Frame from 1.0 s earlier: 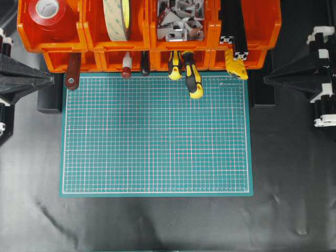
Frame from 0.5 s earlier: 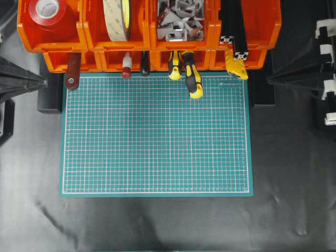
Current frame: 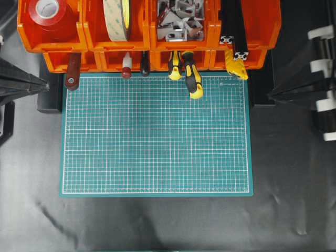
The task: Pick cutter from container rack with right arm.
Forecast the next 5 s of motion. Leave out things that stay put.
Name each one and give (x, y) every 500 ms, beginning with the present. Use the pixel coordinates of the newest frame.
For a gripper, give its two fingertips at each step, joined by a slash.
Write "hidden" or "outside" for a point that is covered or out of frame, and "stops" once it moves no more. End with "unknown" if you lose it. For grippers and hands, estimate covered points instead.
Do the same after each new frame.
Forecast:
yellow utility cutter: (232, 56) (232, 56) (232, 56) (232, 56) (232, 56) (232, 55) (236, 54) (235, 72) (244, 109) (206, 125) (168, 140)
robot's left gripper: (33, 74)/(33, 79) (32, 71)/(31, 76) (22, 68)/(22, 72) (19, 65)/(19, 69) (19, 65)/(19, 70) (19, 65)/(18, 70) (18, 65)/(18, 70) (15, 64)/(15, 69) (8, 62)/(7, 67) (6, 61)/(5, 66) outside
robot's right gripper: (262, 97)/(260, 90) (248, 84)/(249, 77) (248, 99)/(251, 80) (233, 102)/(237, 67) (221, 88)/(224, 55) (223, 85)/(225, 58) (233, 78)/(235, 63) (229, 101)/(232, 85) (239, 143)/(242, 126) (202, 190)/(199, 178) (165, 171)/(158, 161)

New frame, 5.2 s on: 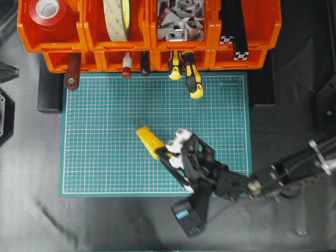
yellow utility cutter: (154, 146) (154, 142) (154, 139) (156, 137) (160, 137) stops
robot's right gripper: (156, 161)/(149, 151) (151, 151)/(145, 140) (160, 161)/(153, 150) (166, 166)/(153, 146) (173, 177)/(162, 147) (188, 167)/(187, 128) (245, 136)/(243, 94) (278, 119)/(272, 78) (281, 101)/(281, 62) (284, 97)/(284, 59) (280, 98)/(282, 58)

